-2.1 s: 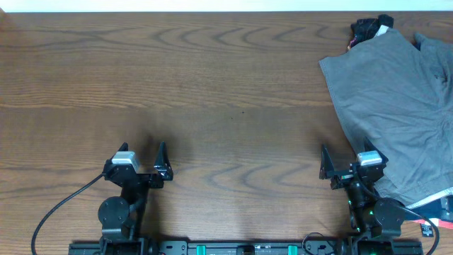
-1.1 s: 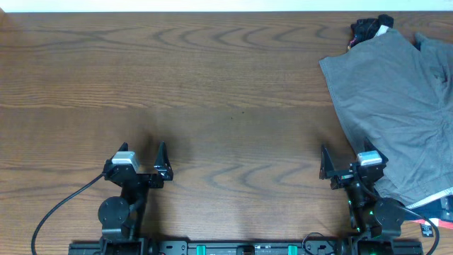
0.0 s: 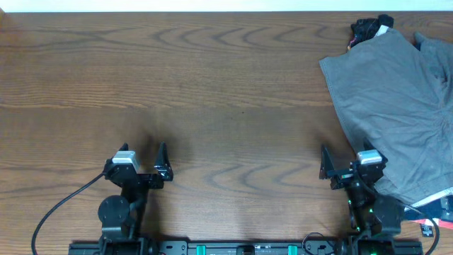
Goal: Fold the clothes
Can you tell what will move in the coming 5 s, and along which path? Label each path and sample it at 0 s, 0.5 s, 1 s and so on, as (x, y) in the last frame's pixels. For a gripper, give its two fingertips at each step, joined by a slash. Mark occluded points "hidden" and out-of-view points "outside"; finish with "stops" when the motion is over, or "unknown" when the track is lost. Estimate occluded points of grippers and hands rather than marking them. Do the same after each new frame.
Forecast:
grey shorts: (401, 113) (401, 113) (401, 113) (402, 113) (404, 113) (386, 115) (320, 115) (297, 117) (297, 117) (282, 124) (249, 131)
black patterned garment: (372, 35) (372, 35) (372, 35) (372, 35) (372, 35) (367, 36) (362, 38) stops
robot's left gripper: (128, 146)/(164, 145) (128, 148)/(164, 144) (132, 150)/(167, 143) (135, 152)/(168, 145) (135, 151)/(168, 145) (134, 150)/(168, 144) (135, 149)/(168, 143) (165, 158)/(194, 147) (222, 179)/(250, 168) (243, 190)/(244, 189) (155, 145)/(156, 145)
robot's right gripper: (323, 146)/(361, 139) (333, 135)/(372, 134) (339, 122)/(369, 123) (347, 120)/(358, 119) (360, 98)/(360, 98) (287, 94)/(287, 94) (213, 120)/(229, 104) (288, 116)/(323, 109) (323, 123)/(360, 124) (335, 123)/(373, 127) (322, 123)/(354, 125)

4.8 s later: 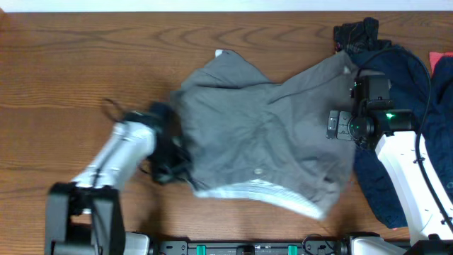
grey shorts: (266, 132) (224, 130) (219, 130) (219, 130) (221, 129) (227, 124) (227, 109) (224, 101) (224, 101) (223, 102) (220, 111)
robot's left gripper: (190, 181)/(190, 180) (151, 155)/(151, 155) (145, 173)/(145, 173) (144, 171)/(144, 170) (144, 171)/(144, 170) (143, 161)/(144, 160) (132, 86)/(133, 86) (125, 131)/(155, 115) (149, 170)/(177, 155) (184, 163)/(187, 161) (158, 190)/(159, 189)
robot's right gripper: (334, 126)/(372, 130) (295, 121)/(320, 117) (250, 78)/(275, 67) (216, 74)/(241, 60) (209, 78)/(228, 68) (237, 69)/(237, 69) (312, 57)/(323, 58) (319, 89)/(349, 90) (320, 116)/(350, 126) (314, 128)/(341, 139) (316, 115)/(339, 125)

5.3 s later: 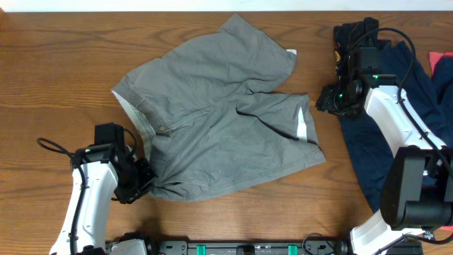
grey shorts: (218, 117) (218, 117) (220, 117) (227, 121) (227, 121) (227, 121) (228, 122) (230, 123) (234, 121) (233, 115) (224, 115)
robot's left gripper: (151, 188)/(152, 187) (148, 186)/(149, 186) (140, 193)/(141, 192) (153, 196)/(164, 183) (154, 207)/(171, 188) (154, 212)/(172, 192) (162, 209)/(170, 200) (165, 197)/(165, 197) (153, 186)/(153, 186) (134, 157)/(135, 156) (129, 139)/(130, 138)
robot's right gripper: (318, 104)/(334, 109) (307, 118)/(311, 119) (330, 120)/(330, 120) (326, 119)/(337, 123) (327, 131)/(348, 136) (310, 147)/(323, 150) (323, 158)/(323, 158) (341, 151)/(341, 151) (358, 110)/(358, 110) (315, 59)/(315, 59) (277, 42)/(277, 42)

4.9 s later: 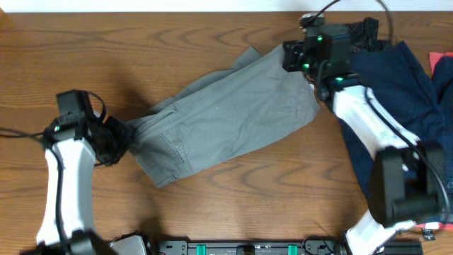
grey shorts: (225, 115) (222, 117) (222, 117) (231, 115) (241, 112) (238, 118) (228, 129) (228, 144) (239, 148) (253, 148) (258, 147)
robot's left gripper: (129, 141)/(130, 140) (118, 151)/(129, 125) (136, 164)/(154, 143) (141, 164)/(162, 143) (159, 154)/(182, 139) (177, 155)/(177, 155) (164, 149)/(164, 149) (185, 135)/(186, 135) (211, 137)/(212, 136) (265, 138)/(269, 139) (220, 96)/(241, 97)
robot's right gripper: (284, 43)/(284, 43) (263, 67)/(292, 65) (278, 88)/(295, 85) (291, 98)/(308, 98) (300, 99)/(324, 101) (285, 99)/(295, 97) (232, 143)/(237, 140) (192, 168)/(202, 159) (264, 120)/(280, 116) (271, 141)/(287, 137) (306, 110)/(328, 112)

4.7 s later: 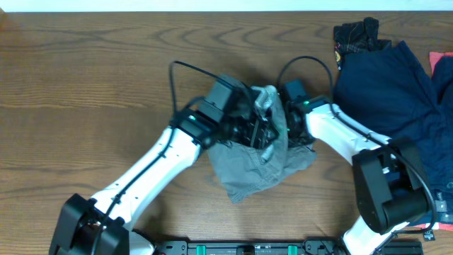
grey shorts: (258, 149) (258, 146) (253, 145) (248, 150) (247, 152) (248, 153) (208, 114) (114, 88) (86, 102) (84, 105) (84, 105)
robot's left gripper: (260, 128)/(279, 134) (209, 95)/(230, 94) (204, 135)/(218, 133) (196, 160)/(207, 159) (191, 117)/(222, 118) (211, 133)/(237, 135) (205, 108)/(207, 108) (71, 82)/(73, 81) (37, 118)/(56, 91) (87, 100)/(108, 77) (162, 153)/(195, 147)
robot's right gripper: (279, 143)/(297, 141) (293, 110)/(313, 108) (280, 162)/(297, 157) (287, 126)/(307, 124) (294, 125)/(321, 122) (296, 130)/(324, 127) (297, 134)/(325, 132) (298, 135)/(325, 132) (297, 135)/(326, 133) (296, 122)/(328, 123) (302, 155)/(334, 162)

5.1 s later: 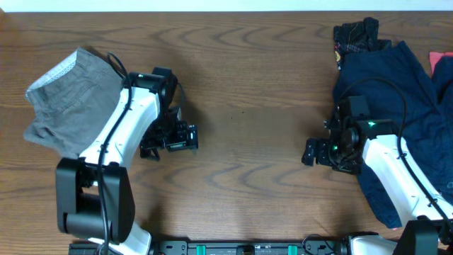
robot's left gripper: (161, 159)/(195, 154) (150, 151)/(188, 154) (123, 166)/(165, 173) (127, 181)/(167, 187) (128, 192)/(167, 197) (128, 192)/(167, 197) (128, 192)/(167, 197) (129, 191)/(168, 196) (125, 172)/(161, 167) (121, 146)/(157, 143) (121, 146)/(157, 143)
robot's right gripper: (304, 160)/(335, 167) (323, 138)/(361, 140) (339, 143)/(381, 147) (339, 157)/(381, 161) (340, 149)/(382, 150) (326, 143)/(365, 140) stops

